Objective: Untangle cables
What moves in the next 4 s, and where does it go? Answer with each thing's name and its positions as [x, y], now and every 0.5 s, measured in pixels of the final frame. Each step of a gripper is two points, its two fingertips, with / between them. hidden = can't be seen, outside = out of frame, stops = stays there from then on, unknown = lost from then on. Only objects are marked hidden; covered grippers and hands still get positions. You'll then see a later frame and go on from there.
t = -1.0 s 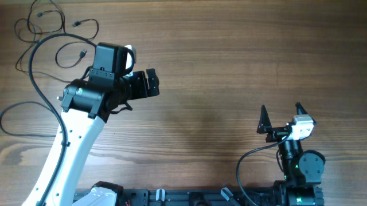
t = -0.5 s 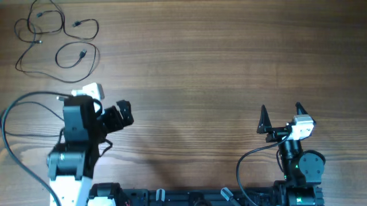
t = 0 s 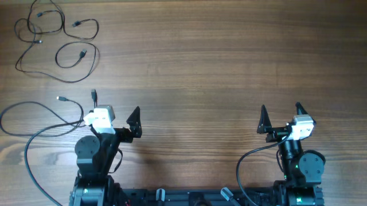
robot's left gripper: [110, 107]/[137, 108] [106, 109]/[134, 111] [100, 108]/[129, 109] [97, 109]/[128, 109] [92, 110]/[124, 109] stops

